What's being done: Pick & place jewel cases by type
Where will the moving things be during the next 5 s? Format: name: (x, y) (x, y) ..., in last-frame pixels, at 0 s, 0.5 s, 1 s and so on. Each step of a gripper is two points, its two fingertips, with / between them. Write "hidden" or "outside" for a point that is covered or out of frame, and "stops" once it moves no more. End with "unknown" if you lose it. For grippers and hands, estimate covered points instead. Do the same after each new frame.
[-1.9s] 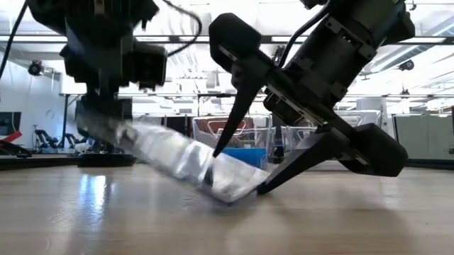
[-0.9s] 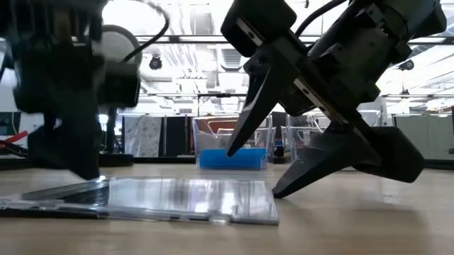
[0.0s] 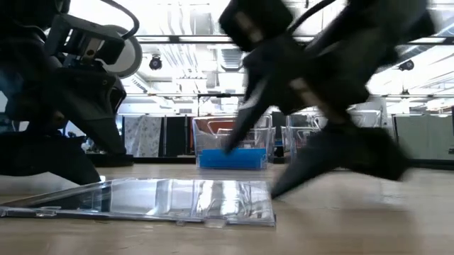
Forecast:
clear jewel case with black tray: (152, 199) (176, 193) (170, 191) (156, 191) (156, 191) (154, 191) (149, 182) (143, 165) (137, 150) (137, 145) (257, 61)
robot's left gripper: (104, 186)/(126, 155) (103, 177)/(121, 146) (100, 156)/(116, 135) (148, 160)/(160, 146) (140, 176)/(151, 157) (106, 180)/(113, 155) (91, 173)/(95, 139) (88, 177)/(92, 140) (89, 177)/(93, 140) (96, 105)/(92, 56) (96, 45)/(92, 0)
robot's right gripper: (218, 160)/(258, 195) (216, 121)/(246, 148) (255, 138)/(290, 165) (243, 77)/(292, 128) (204, 126)/(261, 189) (199, 157)/(239, 201) (201, 156)/(235, 194) (182, 128)/(209, 162) (186, 134)/(192, 142) (192, 121)/(192, 121) (289, 36)/(289, 36)

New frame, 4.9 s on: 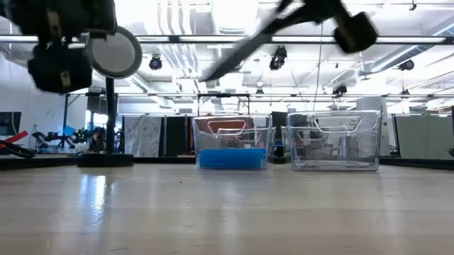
clear jewel case with black tray: (238, 55) (336, 83) (337, 121) (338, 151) (338, 161) stops
clear jewel case with black tray: hidden hidden hidden hidden hidden hidden hidden (6, 182) (6, 182) (6, 182) (12, 189)
robot's left gripper: (85, 51)/(79, 4) (86, 73)/(86, 37) (51, 113)/(54, 89) (14, 133)/(14, 116) outside outside (20, 157)/outside (47, 143)/(44, 143) outside outside outside
robot's right gripper: (262, 34)/(262, 35) (345, 68)/(345, 68) (346, 116)/(350, 117) (363, 75)/(387, 78) (338, 61)/(362, 69) (311, 75)/(337, 80) (304, 76)/(330, 81) (310, 77)/(340, 85) outside/(352, 7) outside (307, 49)/(339, 75)

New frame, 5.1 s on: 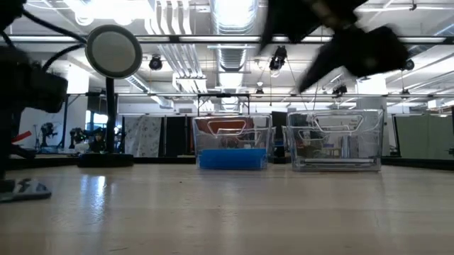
clear jewel case with black tray: (14, 191) (34, 196) (43, 203) (74, 208) (59, 190) (40, 131) (42, 112) (43, 91) (232, 42) (297, 83) (332, 146)
robot's right gripper: (264, 60)/(300, 90) (154, 70)/(195, 115) (153, 110)/(208, 158) (144, 180)/(207, 232) (116, 149)/(161, 191) (67, 11)/(107, 74) (59, 42)/(98, 98) (77, 77)/(79, 80) (247, 31)/(247, 31) (355, 83)/(356, 83) (355, 97)/(372, 103)

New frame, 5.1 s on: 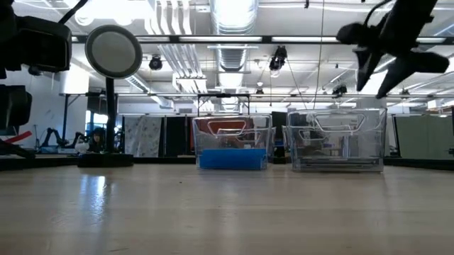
clear jewel case with black tray: hidden hidden hidden hidden hidden (419, 191) (336, 191) (336, 191) (336, 191) (301, 173) (267, 155)
robot's left gripper: outside (4, 126)/(1, 82) outside outside outside (21, 107)/(24, 60) (99, 89)/(105, 48) (175, 119)/(182, 83) (220, 175)/(231, 152) (229, 179)/(238, 155) (189, 205)/(188, 187)
robot's right gripper: (361, 92)/(378, 98) outside outside outside outside (400, 178)/(414, 183) (322, 133)/(336, 141) (393, 147)/outside (356, 180)/(437, 209) (315, 172)/(380, 205) (275, 105)/(319, 140)

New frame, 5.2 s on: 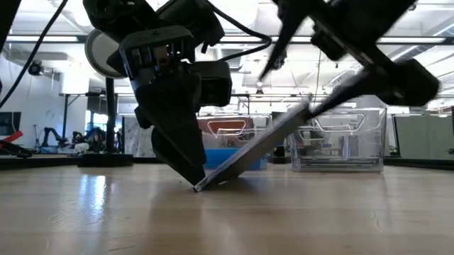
clear jewel case with black tray: (253, 147) (247, 136) (248, 138) (277, 118) (303, 107) (326, 121) (338, 156) stops
robot's left gripper: (189, 205)/(189, 187) (192, 198)/(192, 176) (203, 167)/(206, 146) (165, 82)/(162, 51) (161, 46)/(162, 11) (185, 12)/outside outside outside outside (116, 34)/(104, 8) (109, 80)/(100, 55)
robot's right gripper: (260, 86)/(301, 122) (251, 82)/(280, 112) (272, 106)/(277, 111) (304, 68)/(304, 68) (356, 64)/(357, 65) (332, 102)/(339, 106) (328, 46)/(341, 57) outside outside (318, 22)/(322, 39) (337, 57)/(339, 74)

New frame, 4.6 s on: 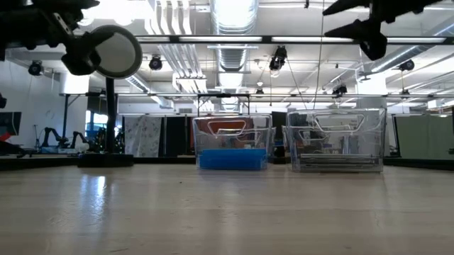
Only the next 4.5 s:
robot's left gripper: (114, 37)/(101, 11) (111, 85)/(102, 61) (109, 62)/(97, 36) (108, 63)/(96, 38) (110, 75)/(100, 50) stops
robot's right gripper: (321, 17)/(323, 35) (340, 71)/(342, 87) (348, 70)/(348, 88) (356, 39)/(352, 59) (359, 37)/(354, 57) (358, 38)/(355, 58) (370, 26)/(364, 49) stops

